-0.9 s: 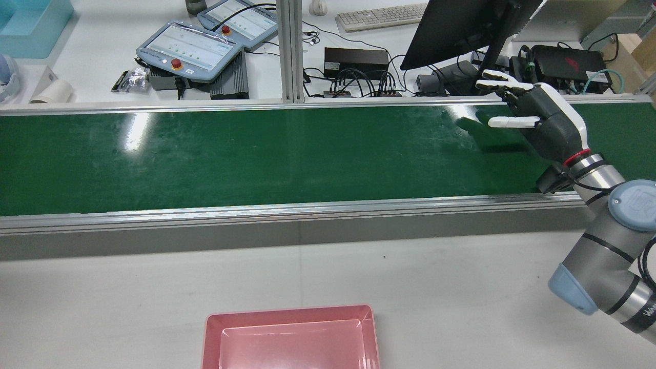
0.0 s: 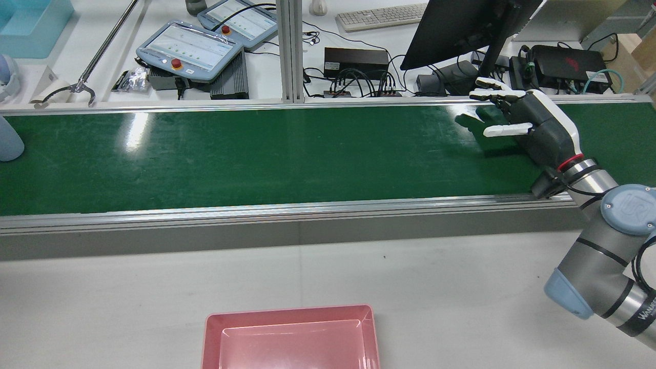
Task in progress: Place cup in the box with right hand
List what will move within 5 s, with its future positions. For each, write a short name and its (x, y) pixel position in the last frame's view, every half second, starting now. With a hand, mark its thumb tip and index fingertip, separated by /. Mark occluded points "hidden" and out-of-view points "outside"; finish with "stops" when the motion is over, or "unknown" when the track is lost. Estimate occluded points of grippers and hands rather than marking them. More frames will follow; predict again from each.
blue plastic cup: (0, 133) (48, 131) (97, 128) (147, 126) (196, 125) (246, 123) (300, 122) (349, 121) (397, 120) (444, 119) (480, 114)
five-fingered robot hand: (486, 132)/(472, 93) (482, 127)/(470, 92) (479, 123)/(468, 90) (477, 122)/(466, 89) (480, 126)/(465, 88) (480, 125)/(466, 88) (488, 124)/(472, 86) (487, 122)/(472, 86) (484, 120)/(472, 85) (484, 121)/(472, 85) (489, 123)/(477, 82)

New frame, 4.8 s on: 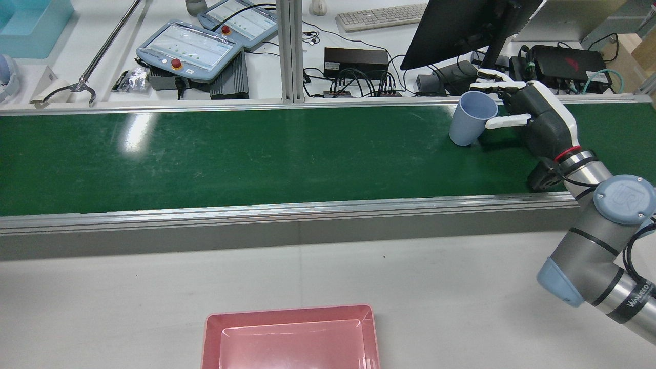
blue plastic cup: (473, 118) (495, 106) (506, 89) (505, 77) (475, 93) (433, 138) (365, 246) (313, 333) (294, 354) (293, 345) (291, 339)
five-fingered robot hand: (487, 125)/(472, 85) (494, 119)/(488, 77) (506, 113)/(506, 62) (505, 104)/(506, 50) (477, 128)/(473, 64) (437, 176)/(425, 107) (373, 284)/(349, 219) (337, 359)/(298, 309) (329, 368)/(282, 317) (332, 350)/(294, 273) (380, 294)/(344, 217)

